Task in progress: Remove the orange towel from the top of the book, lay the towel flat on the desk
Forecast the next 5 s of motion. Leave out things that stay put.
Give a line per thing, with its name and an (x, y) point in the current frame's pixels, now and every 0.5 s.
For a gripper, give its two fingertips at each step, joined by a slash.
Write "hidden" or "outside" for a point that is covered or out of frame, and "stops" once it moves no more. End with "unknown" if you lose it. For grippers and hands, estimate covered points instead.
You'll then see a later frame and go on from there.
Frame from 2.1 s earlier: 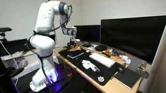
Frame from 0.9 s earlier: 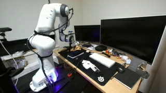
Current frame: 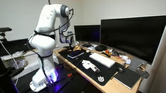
gripper: (73, 51)/(73, 51) (72, 51)/(72, 51) (68, 51)/(68, 51) (66, 50)/(66, 51) (65, 50)/(65, 50) (67, 50)/(66, 50) (68, 49)/(65, 50) (69, 46)/(65, 48) (71, 44)/(66, 46) (74, 43)/(69, 44) (77, 45)/(72, 45)

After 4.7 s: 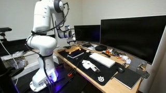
gripper: (75, 43)/(70, 45) (78, 45)/(73, 46) (80, 47)/(75, 47) (80, 49)/(76, 49) (79, 49)/(78, 49) (78, 49)/(78, 49) (81, 48)/(80, 48) (83, 47)/(83, 47) (83, 48)/(83, 48) (84, 49)/(84, 49) (85, 49)/(82, 48)

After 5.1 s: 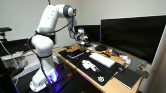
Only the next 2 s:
gripper: (85, 48)/(81, 47) (81, 45)/(76, 44) (75, 44)/(71, 43) (73, 45)/(68, 44) (73, 46)/(67, 46)

